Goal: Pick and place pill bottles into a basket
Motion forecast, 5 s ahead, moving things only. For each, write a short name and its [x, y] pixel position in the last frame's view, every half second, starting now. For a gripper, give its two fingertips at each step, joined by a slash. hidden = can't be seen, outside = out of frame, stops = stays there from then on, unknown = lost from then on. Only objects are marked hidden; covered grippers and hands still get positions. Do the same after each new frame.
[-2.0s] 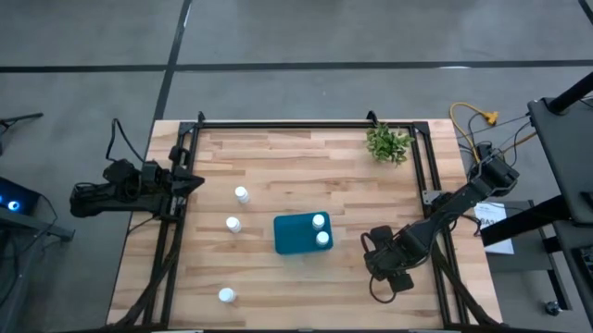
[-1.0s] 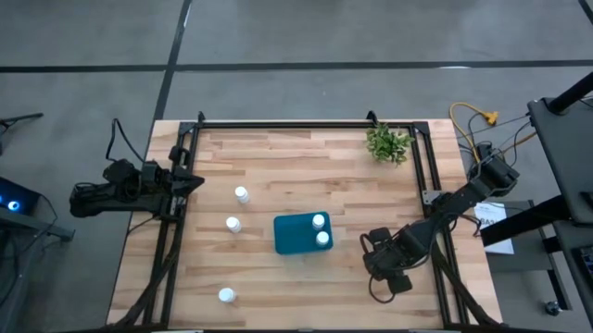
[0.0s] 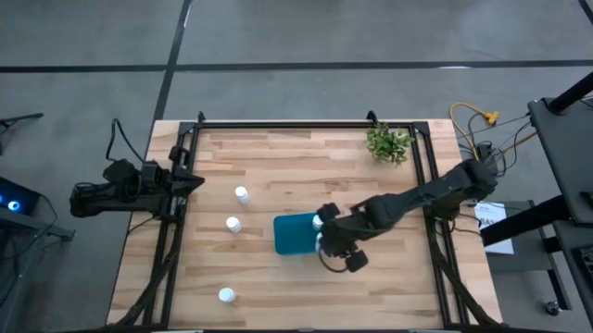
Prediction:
robot's left gripper: [203, 180]/[203, 180] [203, 180]/[203, 180] [203, 180]/[203, 180] [203, 180]/[203, 180] [203, 180]/[203, 180] [203, 180]/[203, 180] [203, 180]/[203, 180] [208, 183]/[208, 183] [218, 185]/[218, 185] stops
robot's right gripper: [330, 249]/[325, 240] [314, 245]/[309, 238] [310, 240]/[305, 232] [311, 244]/[305, 237] [312, 246]/[305, 236] [310, 244]/[302, 234] [301, 239]/[296, 232] [292, 221]/[292, 221] [310, 192]/[310, 192] [342, 187]/[342, 187] [376, 174]/[376, 174]

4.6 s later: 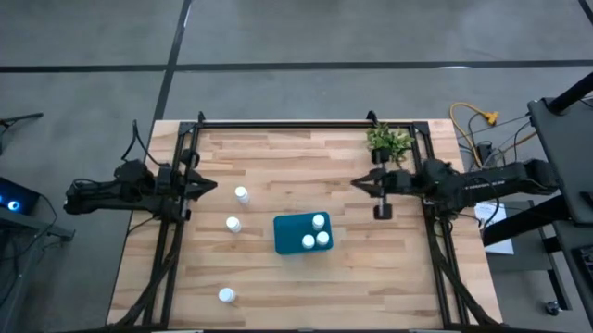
robot's left gripper: [217, 185]/[217, 185] [216, 184]/[216, 184] [214, 183]/[214, 183] [214, 184]/[214, 184] [223, 192]/[223, 192] [230, 210]/[230, 210] [237, 224]/[237, 224] [250, 240]/[250, 240] [247, 268]/[244, 270] [250, 280]/[240, 293] [242, 267]/[239, 283]
robot's right gripper: [350, 182]/[350, 182] [381, 173]/[381, 173] [399, 178]/[399, 178] [391, 179]/[391, 179] [385, 182]/[385, 182] stops

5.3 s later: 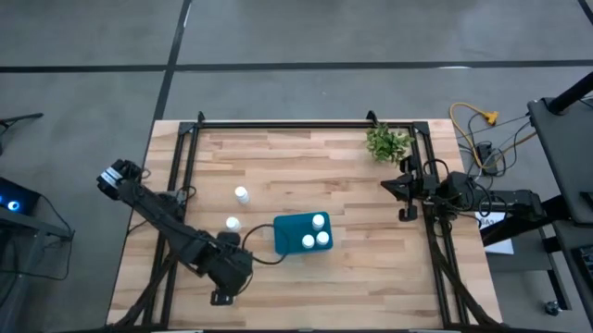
robot's left gripper: [240, 271]/[237, 288] [238, 278]/[235, 296] [236, 281]/[233, 299] [230, 292]/[227, 310] [228, 294]/[225, 312] [231, 299]/[229, 317] [230, 295]/[228, 312] [226, 289]/[225, 306] [229, 293]/[227, 310] stops

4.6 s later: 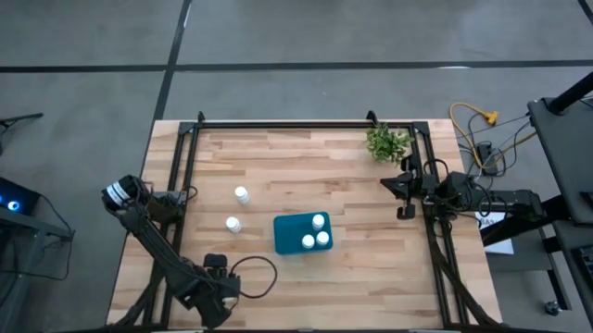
robot's left gripper: [227, 290]/[225, 307] [229, 293]/[228, 310] [230, 296]/[228, 306] [243, 276]/[240, 286] [258, 250]/[255, 259] [272, 228]/[268, 237] [292, 223]/[288, 232] [306, 220]/[301, 228] [309, 220]/[305, 228] stops

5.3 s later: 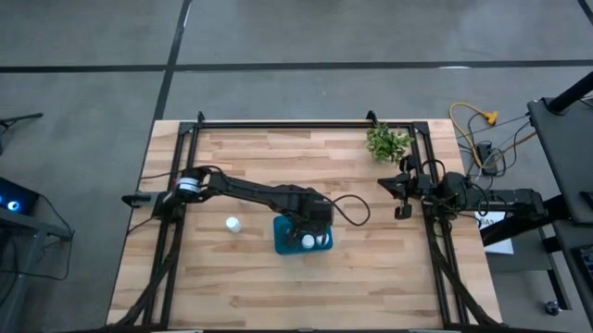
robot's left gripper: [314, 216]/[305, 233] [309, 214]/[300, 231] [297, 208]/[289, 225] [278, 215]/[276, 220] [250, 214]/[249, 216] [242, 211]/[241, 216] [237, 211]/[235, 224] [238, 216]/[236, 229] [238, 217]/[237, 229] [241, 217]/[239, 229] [241, 221]/[240, 229]

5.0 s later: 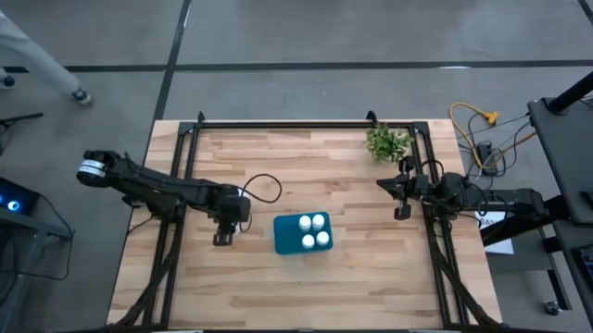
white pill bottle: [233, 226] [249, 225] [265, 225] [275, 226] [281, 227] stops
robot's left gripper: [241, 221]/[240, 229] [253, 219]/[251, 228] [272, 218]/[269, 227] [285, 219]/[281, 227] [290, 220]/[287, 228] [292, 224]/[289, 232] [294, 216]/[288, 232] [286, 208]/[280, 225] [275, 195]/[270, 212] [259, 183]/[257, 200] [254, 180]/[252, 196]

